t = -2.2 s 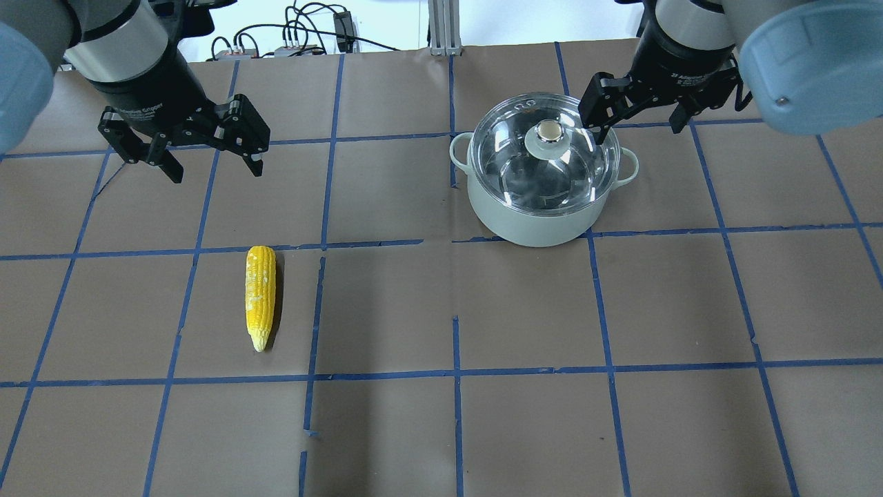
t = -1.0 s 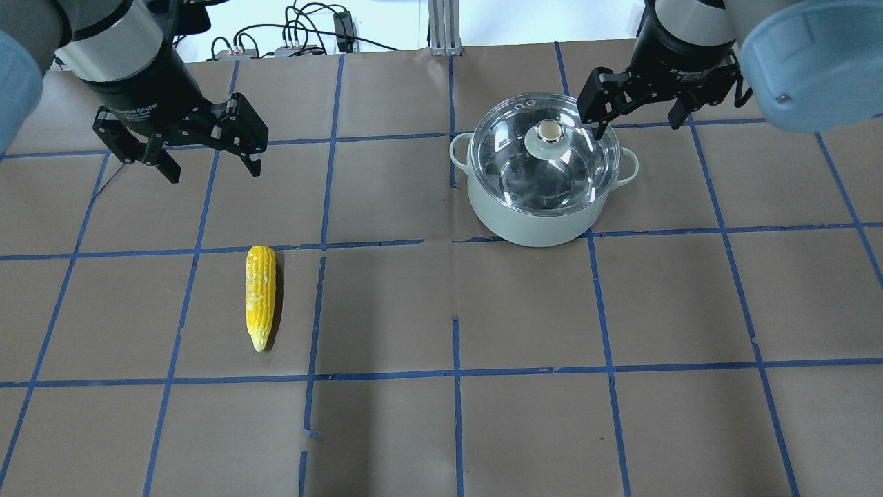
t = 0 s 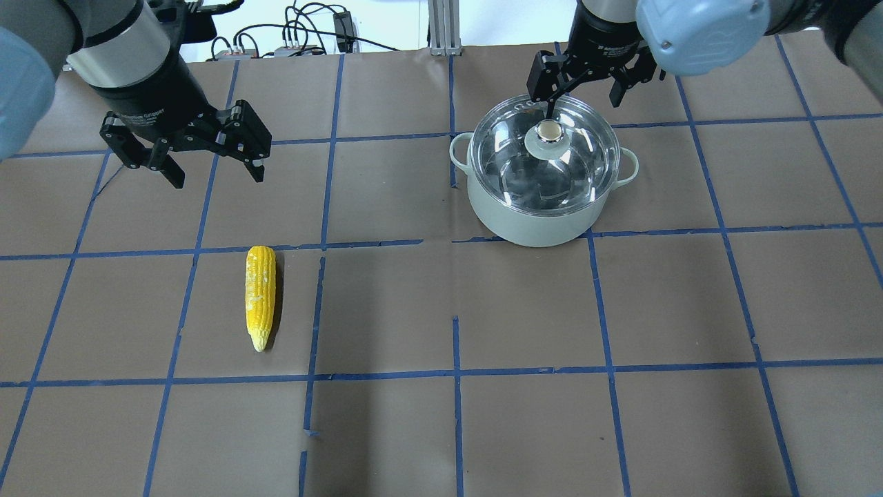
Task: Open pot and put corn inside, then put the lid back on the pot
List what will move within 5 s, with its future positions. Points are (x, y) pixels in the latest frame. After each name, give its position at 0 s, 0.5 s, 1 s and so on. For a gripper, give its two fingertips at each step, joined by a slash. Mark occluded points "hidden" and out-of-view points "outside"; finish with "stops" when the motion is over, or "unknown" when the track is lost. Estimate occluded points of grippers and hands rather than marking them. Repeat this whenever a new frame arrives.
yellow corn cob: (259, 297) (259, 297) (259, 297) (259, 297) (266, 288) (272, 280) (278, 271) (350, 228) (425, 185) (499, 141) (530, 134)
glass pot lid: (544, 152) (544, 152) (544, 152) (544, 152) (546, 150) (548, 148) (550, 146) (589, 160) (629, 173) (670, 187) (688, 206)
robot's left gripper: (186, 184)/(259, 178) (199, 216)/(262, 213) (208, 253)/(263, 248) (223, 271)/(274, 267) (240, 284)/(281, 280) (250, 273)/(271, 271) (271, 242)/(294, 240) (330, 196)/(350, 193) (415, 152)/(430, 150) (487, 113)/(501, 111) (522, 108)/(535, 106)
robot's right gripper: (546, 114)/(607, 104) (537, 124)/(593, 116) (528, 136)/(582, 128) (524, 139)/(574, 132) (530, 140)/(568, 134) (536, 138)/(564, 134) (541, 125)/(572, 120) (581, 104)/(618, 98) (637, 122)/(679, 118) (656, 157)/(698, 151) (673, 183)/(716, 178)

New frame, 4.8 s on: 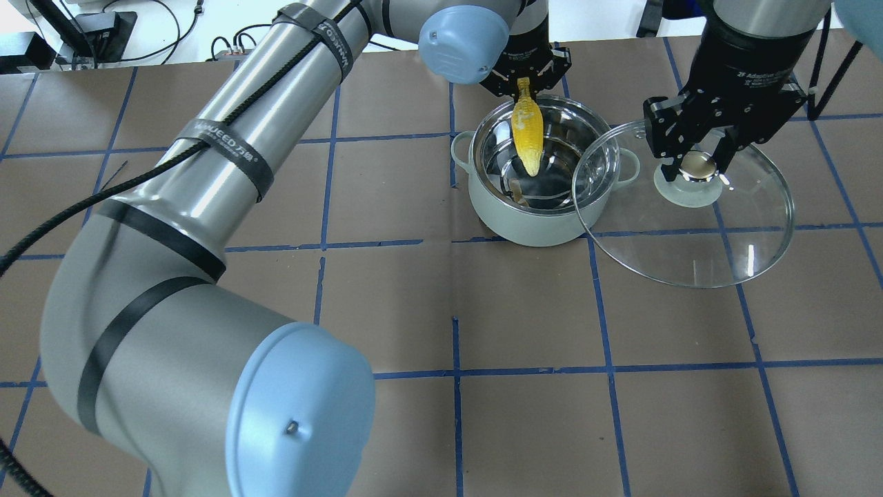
yellow corn cob: (527, 130) (535, 144) (543, 166) stops
glass pot lid: (684, 202) (693, 210) (689, 206) (649, 164) (583, 130) (561, 134) (554, 145) (550, 149) stops
robot's left gripper: (516, 103)/(529, 102) (519, 117)/(543, 114) (477, 119)/(532, 115) (367, 129)/(427, 132) (235, 188)/(303, 190) (189, 173)/(264, 172) (196, 164)/(268, 163) stops
robot's right gripper: (667, 176)/(709, 171) (676, 185)/(719, 180) (675, 183)/(718, 178) (638, 142)/(678, 136) (568, 104)/(602, 99) (550, 118)/(580, 112) (544, 129)/(573, 124) (540, 132)/(569, 127) (540, 131)/(569, 126) (539, 129)/(569, 124) (530, 125)/(577, 118)

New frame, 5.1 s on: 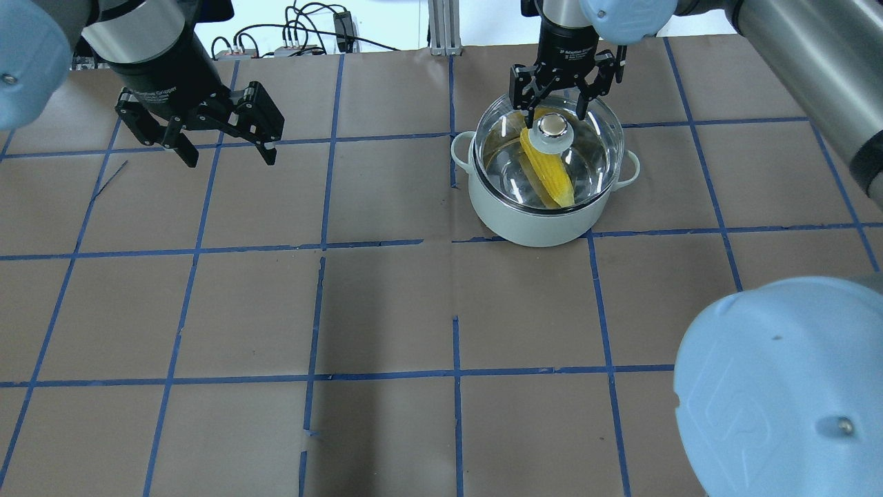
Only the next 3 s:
robot's right gripper: (530, 126)/(577, 119) (527, 137)/(568, 131) (529, 141)/(559, 136) (535, 132)/(574, 126) (544, 130)/(583, 124) (522, 107)/(573, 99) (549, 111)/(614, 102)

